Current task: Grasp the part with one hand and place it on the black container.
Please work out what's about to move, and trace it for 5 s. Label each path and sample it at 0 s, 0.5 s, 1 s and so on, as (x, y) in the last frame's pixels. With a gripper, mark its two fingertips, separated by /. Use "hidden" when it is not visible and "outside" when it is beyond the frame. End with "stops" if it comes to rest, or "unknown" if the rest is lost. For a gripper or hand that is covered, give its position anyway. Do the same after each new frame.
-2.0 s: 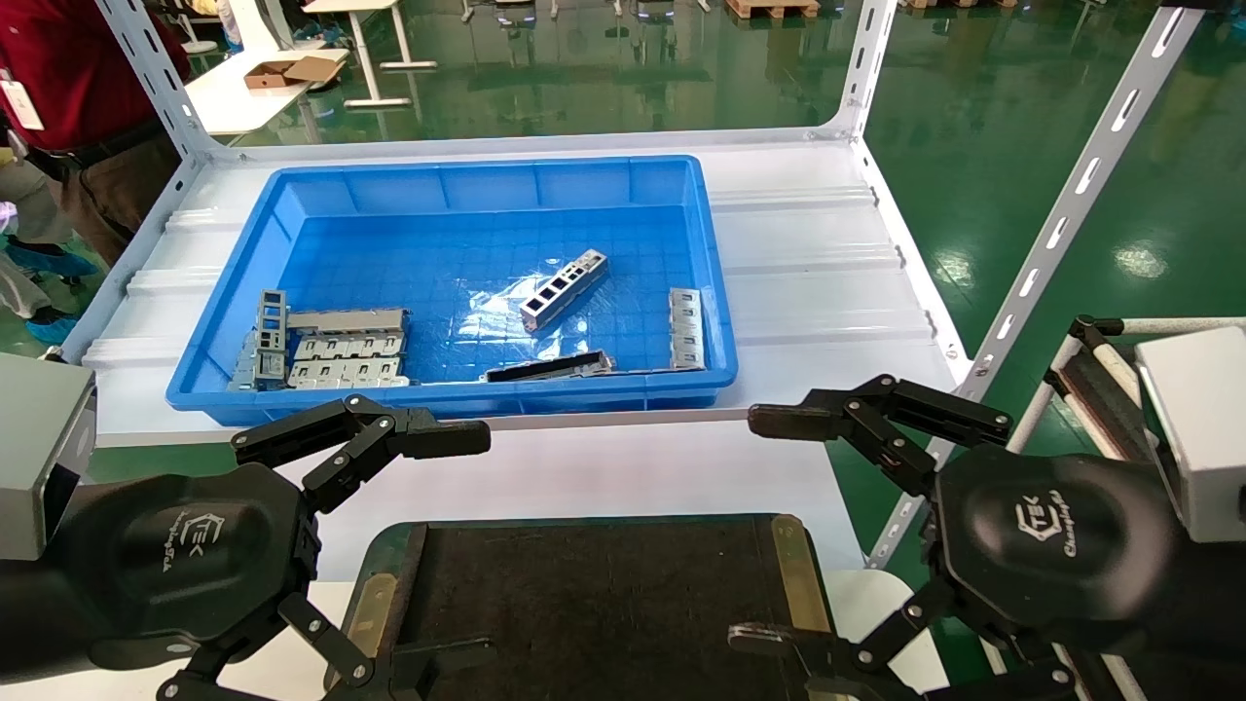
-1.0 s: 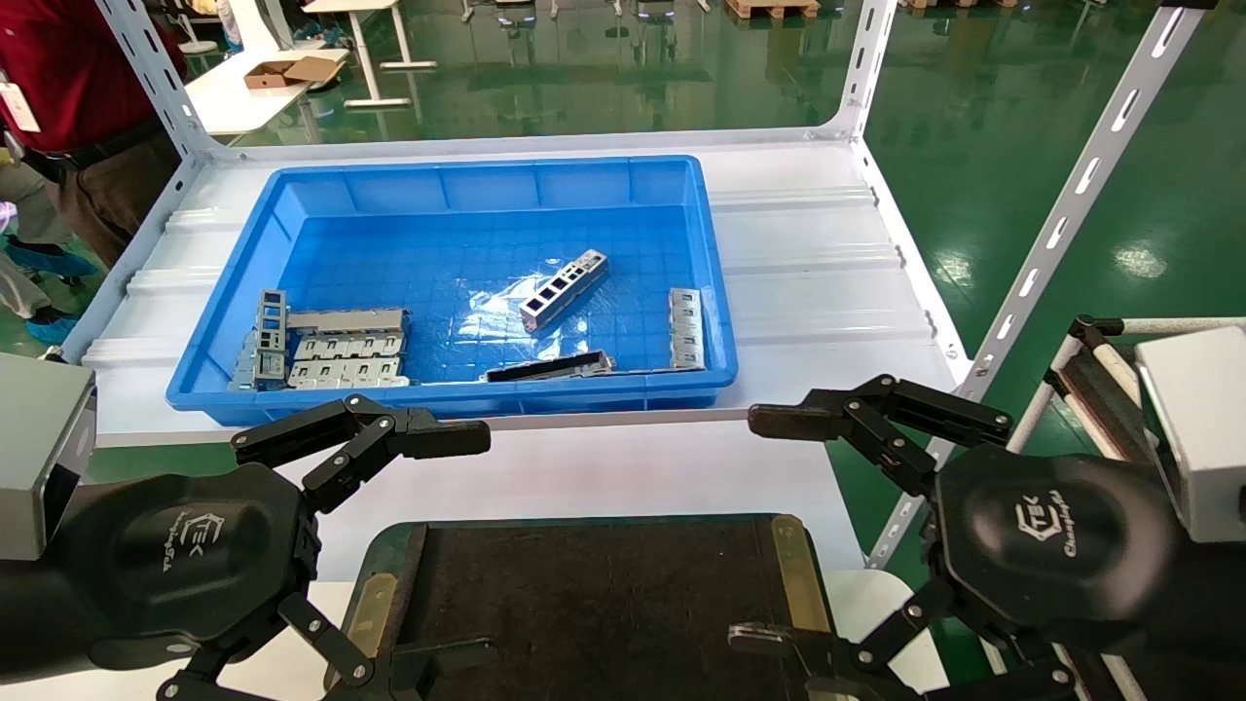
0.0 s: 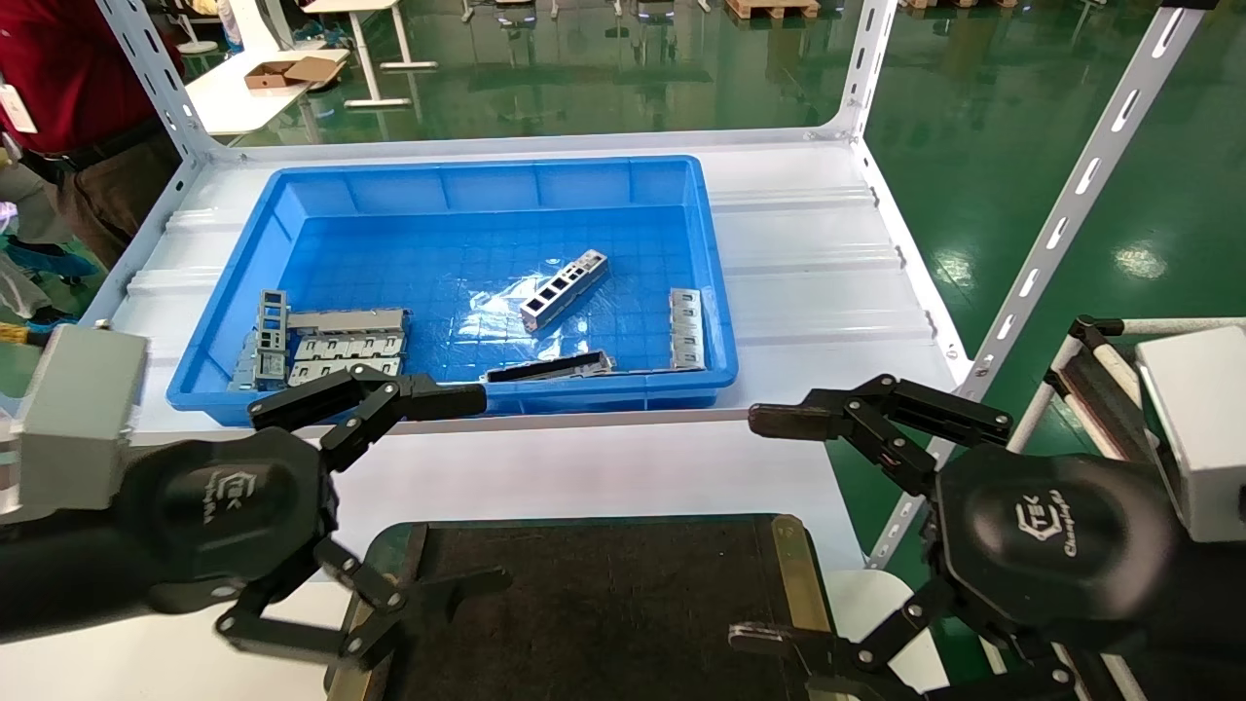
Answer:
perforated silver metal bracket: (565, 288) (565, 288) (565, 288) (565, 288) (565, 288) (565, 288) (564, 288) (563, 290) (578, 232) (593, 234) (603, 348)
robot's left gripper: (487, 556)/(469, 413) (521, 450)/(484, 346) (539, 352)/(489, 280) (562, 292)/(508, 241) (576, 283)/(522, 242) (572, 296)/(518, 261) (570, 306)/(523, 276) (562, 309)/(536, 292) (563, 265)/(550, 257) (585, 193)/(572, 184) (602, 284)/(592, 271)
robot's right gripper: (748, 637)/(748, 416) (748, 637)/(748, 416) (748, 637)/(748, 416) (748, 637)/(748, 416) (748, 637)/(748, 416) (747, 636)/(747, 417) (733, 614)/(735, 430) (712, 565)/(715, 464) (705, 525)/(706, 497) stops

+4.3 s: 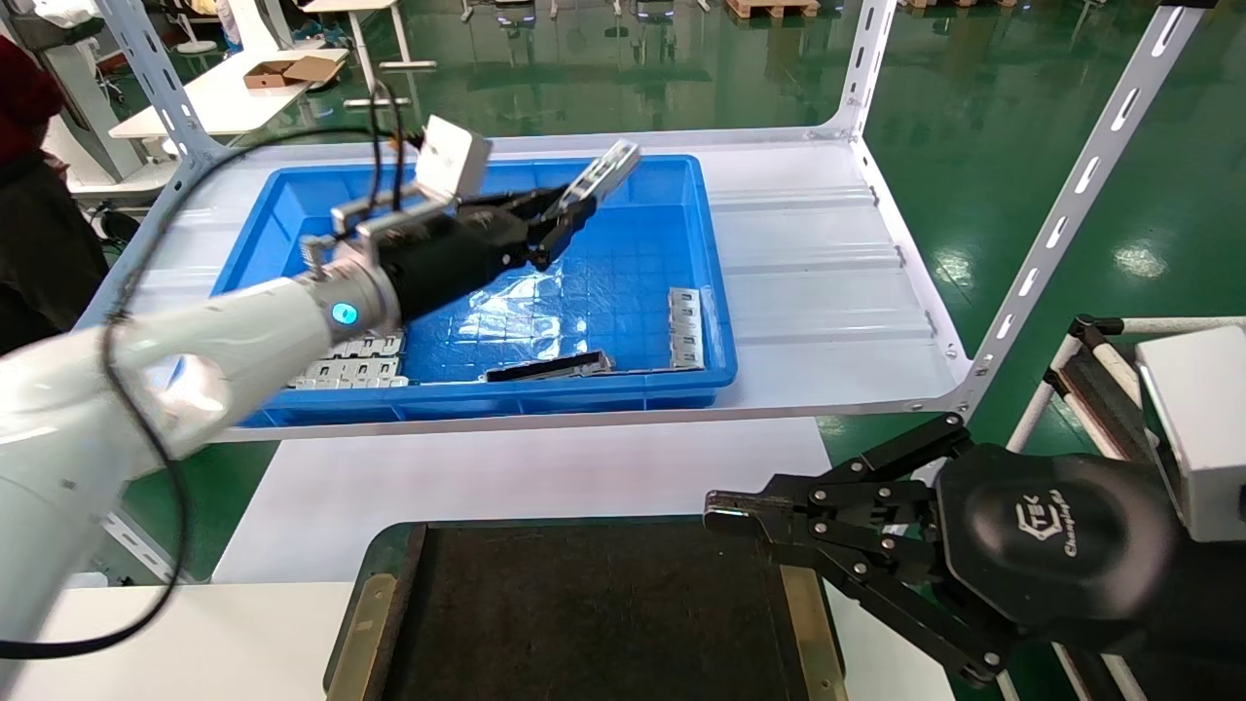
perforated silver metal bracket: (590, 189) (599, 302) (608, 416) (611, 513) (591, 545) (571, 577) (565, 598) (582, 599) (589, 602) stops
robot's left gripper: (577, 211)/(564, 203) (596, 225)/(585, 214) (601, 403)/(591, 388) (588, 530)/(576, 521) (597, 572)/(584, 569) (574, 595)/(560, 595) (568, 617)/(554, 618) (585, 617)/(571, 618) (592, 622)/(578, 623) stops

